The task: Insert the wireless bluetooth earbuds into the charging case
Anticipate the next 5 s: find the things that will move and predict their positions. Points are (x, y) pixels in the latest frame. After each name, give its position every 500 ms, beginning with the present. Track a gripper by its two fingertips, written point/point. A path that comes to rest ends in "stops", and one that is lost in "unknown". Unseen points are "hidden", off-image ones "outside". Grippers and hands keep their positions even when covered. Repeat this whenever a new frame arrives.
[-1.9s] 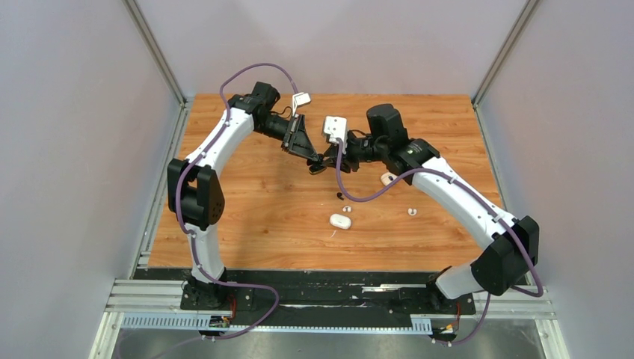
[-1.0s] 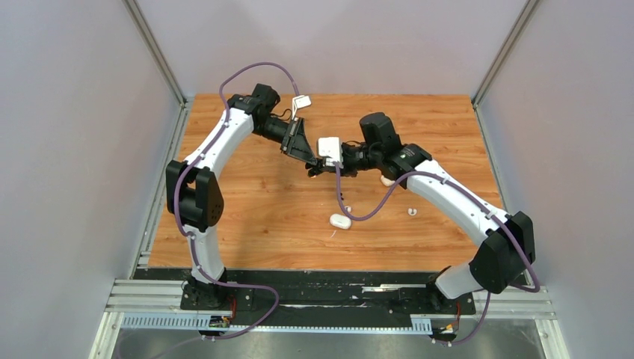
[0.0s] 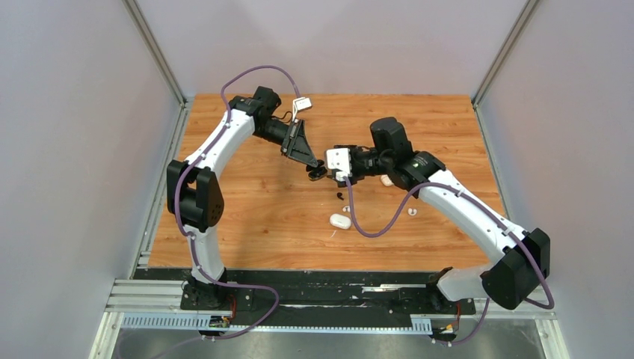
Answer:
black charging case: (316, 172) (315, 172) (314, 172) (314, 172) (314, 172) (311, 173) (301, 173) (295, 174) (295, 174) (295, 175) (296, 168)
robot's left gripper: (317, 165)/(318, 165) (317, 165)/(318, 164) (317, 165)/(318, 164) (317, 165)/(318, 165) (317, 165)/(318, 165) (310, 165)/(312, 165) (296, 164)/(298, 164) stops
robot's right gripper: (327, 176)/(326, 160) (318, 177)/(329, 154) (315, 178)/(329, 162) (320, 171)/(333, 159) (322, 169)/(336, 158) (337, 181)/(342, 171) (340, 192)/(339, 185) (345, 195)/(342, 188) (342, 198)/(339, 191) (340, 198)/(338, 195) (340, 187)/(339, 184)

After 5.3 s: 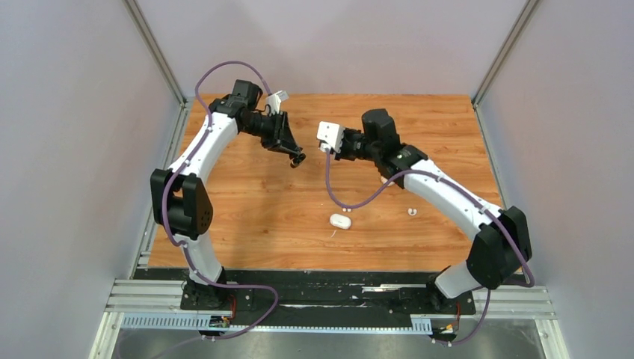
robot's right gripper: (326, 145)/(327, 141) (304, 141)/(306, 137) (303, 146)/(304, 142) (303, 153)/(304, 149) (302, 152)/(303, 148) (304, 152)/(305, 148) (303, 154)/(304, 150) (304, 155)/(304, 150) (304, 166)/(304, 156) (316, 166)/(321, 147) (329, 198)/(331, 191)

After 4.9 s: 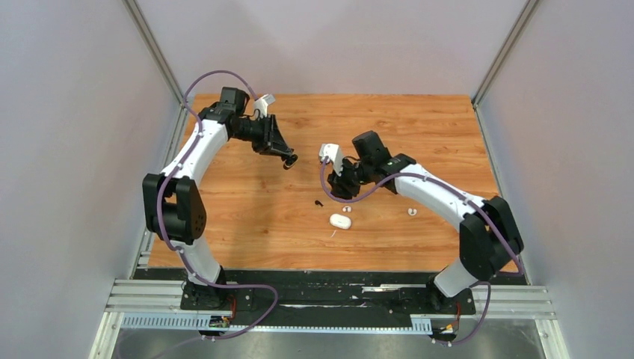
black charging case: (289, 161) (274, 159) (271, 163) (271, 163) (271, 163) (271, 163) (271, 163) (272, 163) (276, 161) (298, 153) (315, 155)
black earbud: (319, 203) (319, 203) (319, 203) (319, 203) (319, 203) (319, 203) (319, 203) (320, 201) (323, 190) (329, 143) hidden
robot's left gripper: (287, 154)/(291, 152) (269, 154)/(272, 153) (269, 156)/(272, 155) (269, 156)/(273, 155) (270, 155)/(273, 154) (270, 155)/(273, 154) (270, 155)/(273, 154) (270, 155)/(274, 154) (271, 155)/(274, 153) (301, 145)/(303, 145) (317, 151)/(317, 150)
robot's right gripper: (330, 195)/(332, 187) (325, 203)/(323, 195) (313, 192)/(315, 185) (313, 204)/(316, 199) (316, 201)/(320, 198) (317, 205)/(320, 202) (317, 205)/(320, 201) (318, 201)/(321, 199) (322, 193)/(325, 192) (323, 144)/(323, 141) (315, 168)/(313, 164)

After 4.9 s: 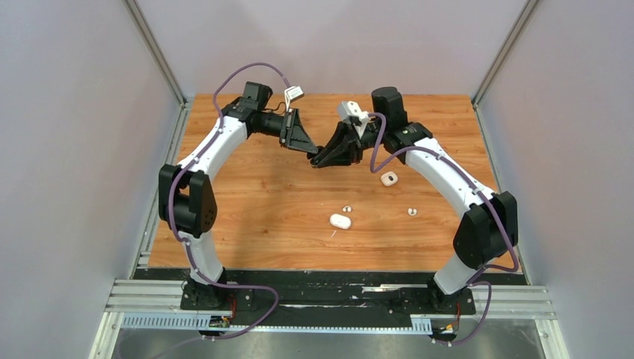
robot's right gripper: (317, 165)/(315, 161) (309, 169)/(308, 165) (310, 160)/(309, 156) (311, 163)/(310, 159) (311, 162)/(310, 158) (311, 163)/(310, 157) (314, 163)/(312, 152) (313, 165)/(311, 152) (311, 157)/(309, 139) (319, 164)/(319, 131) (316, 171)/(317, 143)

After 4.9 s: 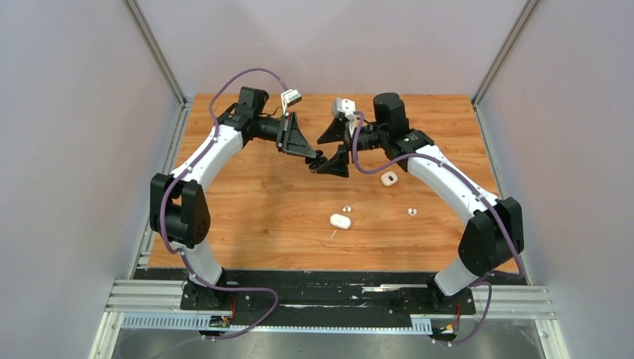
black charging case: (316, 162) (315, 163) (317, 160) (316, 158) (316, 161) (319, 165) (324, 171) (330, 172) stops
robot's left gripper: (316, 156)/(316, 155) (316, 157)/(316, 156) (315, 153)/(315, 154) (315, 151)/(314, 152) (316, 151)/(315, 153) (320, 156)/(321, 160) (289, 149)/(302, 155) (276, 160)/(292, 162) (276, 165)/(292, 167) (276, 175)/(292, 176) (274, 173)/(291, 173)
robot's right gripper: (316, 171)/(317, 143) (313, 166)/(315, 140) (335, 156)/(335, 135) (329, 166)/(325, 152) (321, 165)/(319, 160) (319, 164)/(319, 161) (326, 174)/(328, 174) (329, 174)/(342, 176) (348, 178)/(361, 163) (338, 214)/(342, 199) (335, 228)/(338, 213)

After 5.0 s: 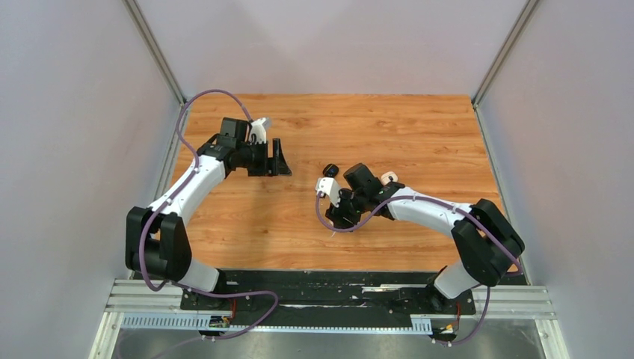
white oval charging case: hidden (339, 223) (338, 218) (332, 173) (325, 136) (320, 136) hidden (322, 156) stops
robot's left gripper: (274, 173)/(291, 173) (274, 175)/(291, 174) (275, 177)/(292, 175) (291, 169)/(302, 169) (314, 135)/(317, 145) (319, 138)/(321, 144) (321, 139)/(321, 141) (320, 153)/(320, 157) (322, 160)/(322, 165) stops
robot's right gripper: (335, 227)/(339, 212) (342, 231)/(345, 218) (341, 230)/(344, 219) (339, 202)/(341, 191) (329, 147)/(333, 135) (323, 147)/(327, 135) (322, 148)/(328, 130) (334, 162)/(339, 145) (328, 164)/(329, 154) (327, 161)/(328, 156) (330, 157)/(330, 154)

